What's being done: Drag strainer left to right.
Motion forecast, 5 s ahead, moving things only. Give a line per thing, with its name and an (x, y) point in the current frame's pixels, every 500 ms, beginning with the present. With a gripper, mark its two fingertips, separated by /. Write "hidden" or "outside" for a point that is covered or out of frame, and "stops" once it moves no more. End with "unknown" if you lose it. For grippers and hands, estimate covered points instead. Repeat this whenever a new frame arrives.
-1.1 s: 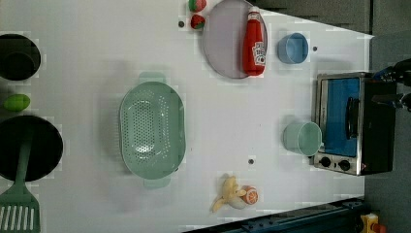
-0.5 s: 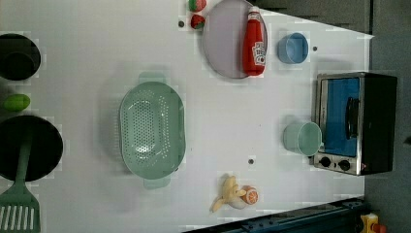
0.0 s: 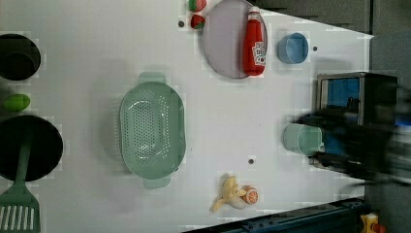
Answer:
green oval strainer: (152, 130) (152, 130) (157, 130) (163, 130) (172, 128) (177, 126) (189, 125) (213, 125) (233, 123) (245, 123) (255, 123)
black robot gripper: (291, 121)/(313, 158) (202, 131)/(217, 166) (178, 128)/(188, 162) (172, 120)/(178, 151) (178, 115)/(182, 145) (185, 112)/(190, 141) (199, 113)/(203, 143) (221, 113)/(223, 141) (238, 112)/(241, 139) (250, 112)/(253, 139) (261, 112)/(265, 138)

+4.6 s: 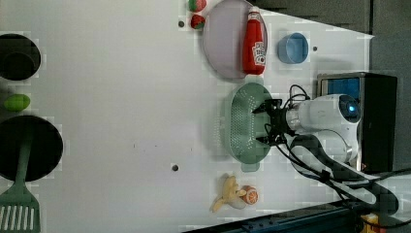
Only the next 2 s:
green oval strainer: (248, 123) (258, 123) (268, 123) (276, 124) (276, 124)
black robot gripper: (252, 112)/(256, 138) (265, 112)/(269, 138) (277, 112)/(283, 138) (295, 111)/(302, 137) (344, 98)/(354, 129)

